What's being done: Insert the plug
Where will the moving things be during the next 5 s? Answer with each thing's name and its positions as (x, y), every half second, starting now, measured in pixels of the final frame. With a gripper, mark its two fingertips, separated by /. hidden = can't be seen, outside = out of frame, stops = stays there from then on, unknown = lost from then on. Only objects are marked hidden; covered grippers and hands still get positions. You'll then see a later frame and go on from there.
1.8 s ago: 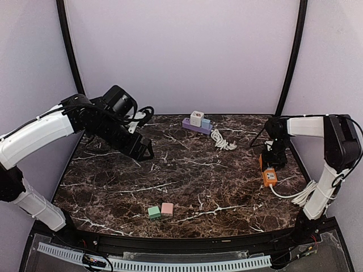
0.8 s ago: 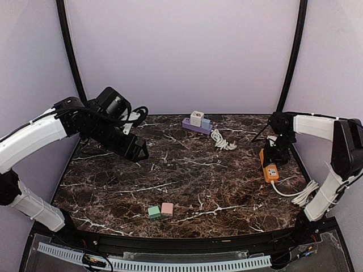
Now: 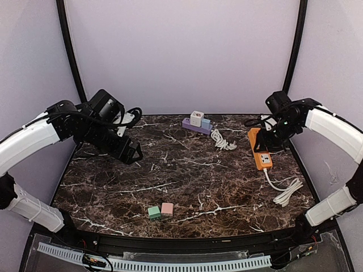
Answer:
orange power strip: (260, 149) (230, 156) (196, 170) (177, 185) stops
robot's left gripper: (124, 149)/(141, 157) (121, 152)/(138, 161) (117, 159)/(133, 168) (114, 166)/(130, 175) (112, 173)/(129, 181) (113, 174)/(130, 182) (118, 183)/(135, 189) (131, 201)/(147, 207) (141, 209)/(161, 211) (147, 217)/(167, 217) (146, 217)/(163, 217)
robot's right gripper: (255, 150)/(265, 150) (232, 155)/(242, 152) (190, 173)/(201, 167) (172, 191)/(181, 184) (172, 190)/(181, 184) (168, 187)/(181, 179) (166, 173)/(185, 162) (179, 162)/(199, 150) (183, 155)/(204, 144) (188, 160)/(207, 149) (187, 159)/(205, 148)

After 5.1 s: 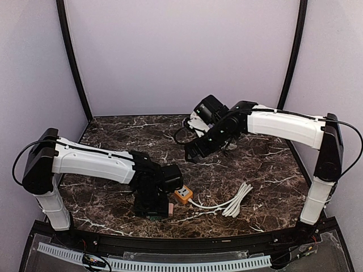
green plug: (154, 213) (154, 213) hidden hidden hidden hidden hidden hidden hidden (163, 155) (176, 155)
robot's left gripper: (146, 217)/(163, 217) (147, 218)/(161, 218) (150, 215)/(161, 215) (145, 207)/(156, 210) (142, 205)/(157, 208) (145, 206)/(158, 208) (143, 203)/(153, 205) (140, 186)/(150, 189) (141, 161)/(150, 166) (157, 155)/(163, 164) (174, 154)/(178, 165)
robot's right gripper: (187, 159)/(205, 148) (184, 161)/(202, 151) (185, 160)/(203, 151) (191, 155)/(209, 147) (195, 151)/(212, 144) (197, 151)/(214, 144) (197, 152)/(214, 145) (195, 137)/(213, 132) (193, 124)/(213, 122) (190, 129)/(207, 133) (190, 136)/(202, 145)

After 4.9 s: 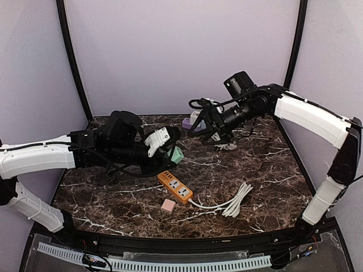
green plug: (175, 155) (184, 154) (190, 155) (192, 156) (193, 156) (194, 157) (194, 158) (194, 158) (194, 156) (194, 142) (194, 137)
robot's left gripper: (171, 155)/(175, 165) (183, 153)/(186, 163) (187, 155)/(190, 165) (188, 155)/(192, 165) (189, 154)/(193, 164) (190, 156)/(194, 165) (190, 156)/(193, 166) (188, 152)/(195, 170) (179, 148)/(189, 170) (161, 140)/(175, 163) (132, 147)/(147, 169)
robot's right gripper: (189, 135)/(202, 143) (190, 140)/(202, 151) (189, 146)/(200, 156) (189, 148)/(198, 155) (189, 151)/(196, 157) (190, 157)/(196, 161) (191, 158)/(194, 161) (190, 158)/(194, 160) (191, 157)/(194, 159) (191, 143)/(195, 145) (191, 138)/(195, 138)

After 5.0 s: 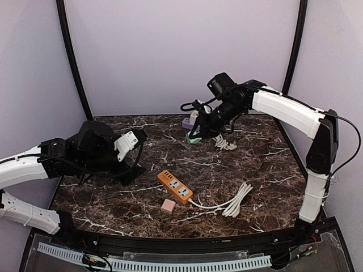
green plug: (194, 137) (184, 145) (180, 163) (176, 178) (176, 181) stops
robot's left gripper: (130, 147)/(145, 170) (108, 153)/(125, 174) (102, 157)/(120, 176) (100, 158)/(118, 175) (100, 158)/(118, 175) (100, 157)/(118, 175) (100, 157)/(118, 175) (101, 157)/(119, 175) (101, 157)/(119, 175) (102, 158)/(120, 176) (104, 159)/(121, 178)
robot's right gripper: (191, 138)/(195, 139) (181, 142)/(186, 142) (175, 167)/(179, 165) (174, 180)/(179, 178) (172, 183)/(177, 181) (172, 183)/(176, 180) (172, 183)/(176, 181) (173, 184)/(177, 181) (173, 185)/(177, 182) (173, 185)/(177, 182) (166, 188)/(178, 183)

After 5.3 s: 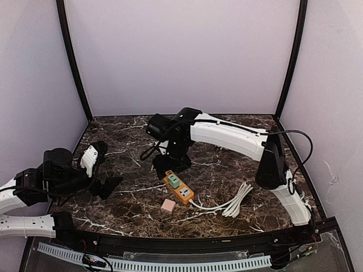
pink plug: (168, 206) (168, 206) (168, 206) (168, 206) hidden hidden hidden hidden hidden (146, 186) (144, 179)
robot's left gripper: (105, 160)/(123, 178) (116, 166)/(134, 182) (136, 180)/(154, 194) (152, 196)/(170, 208) (159, 201)/(176, 211) (159, 204)/(172, 211) (161, 205)/(170, 210) (159, 202)/(168, 207) (153, 200)/(162, 205) (142, 194)/(151, 200) (136, 177)/(144, 184)
robot's right gripper: (160, 179)/(177, 173) (178, 151)/(202, 146) (200, 144)/(224, 142) (200, 145)/(222, 142) (198, 144)/(220, 140) (199, 143)/(220, 139) (197, 143)/(218, 139) (198, 146)/(218, 142) (197, 145)/(218, 144) (193, 140)/(214, 143) (185, 132)/(205, 138)

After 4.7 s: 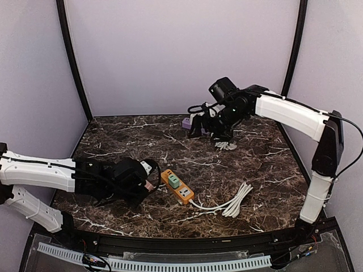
pink plug: (146, 186) (143, 173) (144, 172) (147, 174) (149, 176) (150, 176) (150, 176) (150, 176) (150, 177) (158, 164) (178, 152)
robot's left gripper: (139, 186)/(147, 193) (136, 172)/(143, 179) (136, 170)/(142, 179) (142, 173)/(148, 183) (146, 172)/(151, 182) (147, 173)/(152, 182) (146, 172)/(152, 181) (146, 173)/(152, 182) (141, 164)/(154, 188) (136, 162)/(149, 186) (124, 159)/(138, 182)
robot's right gripper: (189, 137)/(210, 141) (182, 130)/(201, 137) (168, 138)/(186, 144) (151, 157)/(169, 160) (146, 173)/(161, 175) (147, 173)/(156, 175) (146, 176)/(153, 177) (147, 177)/(152, 177) (147, 177)/(152, 178) (156, 163)/(161, 164) (177, 151)/(182, 151)

